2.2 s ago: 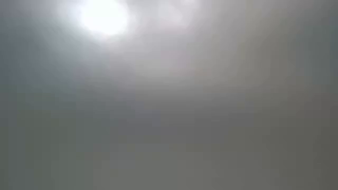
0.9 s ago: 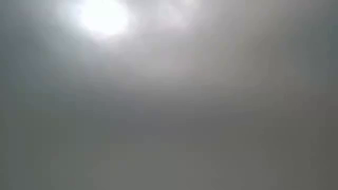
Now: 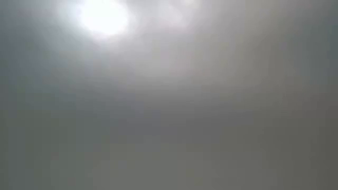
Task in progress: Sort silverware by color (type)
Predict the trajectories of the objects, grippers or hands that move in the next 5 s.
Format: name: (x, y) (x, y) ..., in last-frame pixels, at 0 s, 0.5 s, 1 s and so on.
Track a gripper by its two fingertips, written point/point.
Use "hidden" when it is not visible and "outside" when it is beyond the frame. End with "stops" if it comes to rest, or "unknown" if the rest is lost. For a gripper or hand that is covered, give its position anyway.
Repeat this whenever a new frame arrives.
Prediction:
robot's right gripper: (248, 51)/(248, 54) (248, 51)/(248, 54) (248, 51)/(248, 54) (248, 49)/(249, 53) (248, 48)/(248, 53) (248, 68)/(250, 72) (250, 85)/(255, 86) (247, 105)/(252, 105) (248, 115)/(253, 113) (251, 121)/(255, 120) (253, 125)/(256, 124)

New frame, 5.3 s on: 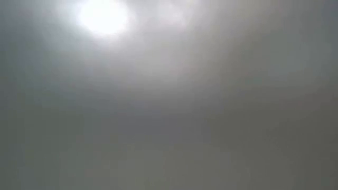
robot's right gripper: (252, 121)/(256, 121) (253, 123)/(256, 123) (254, 123)/(257, 123) (256, 120)/(259, 120) (257, 123)/(260, 123) (258, 126)/(260, 125) (256, 120)/(257, 120) (244, 101)/(244, 101) (253, 72)/(253, 72) (334, 47)/(333, 47) outside

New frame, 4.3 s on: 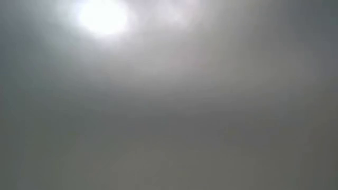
robot's right gripper: (291, 58)/(291, 58) outside outside outside outside (276, 63)/(277, 67) (249, 91)/(251, 92) (254, 109)/(256, 109) (256, 113)/(258, 112) (263, 120)/(265, 119) (263, 123)/(265, 122)

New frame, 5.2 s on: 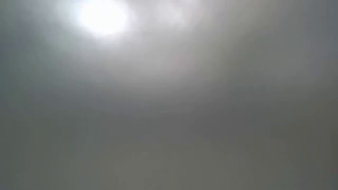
robot's right gripper: (262, 125)/(264, 124) (246, 113)/(248, 112) (252, 114)/(254, 114) (258, 119)/(259, 119) (252, 123)/(254, 123) (251, 124)/(252, 124) (253, 123)/(253, 123) (251, 123)/(254, 123) (247, 123)/(249, 123) (248, 124)/(249, 124) (243, 113)/(243, 113)

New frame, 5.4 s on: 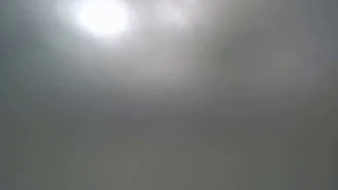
robot's left gripper: (85, 25)/(85, 22) (85, 25)/(85, 22) (84, 26)/(84, 22) (85, 23)/(84, 19) (96, 32)/(96, 28) (106, 44)/(106, 33) (139, 29)/(143, 21) (151, 16)/(155, 10) (156, 12)/(162, 7) (162, 0)/outside (161, 4)/(161, 4)
robot's right gripper: (219, 95)/(220, 95) (192, 60)/(192, 60) (182, 57)/(182, 58) (173, 54)/(173, 54) (171, 52)/(171, 52) (171, 52)/(171, 52) (172, 49)/(172, 49) (172, 43)/(172, 43) stops

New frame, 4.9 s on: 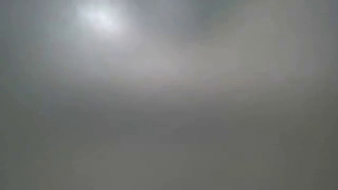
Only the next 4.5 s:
robot's left gripper: (161, 4)/(162, 3) (159, 5)/(159, 5) outside outside outside outside outside outside outside outside
robot's right gripper: (172, 43)/(172, 43) (177, 43)/(180, 43) (208, 43)/(210, 43) (207, 48)/(209, 48) (205, 61)/(206, 60) (204, 62)/(206, 61) (202, 61)/(205, 60) (198, 58)/(201, 58) stops

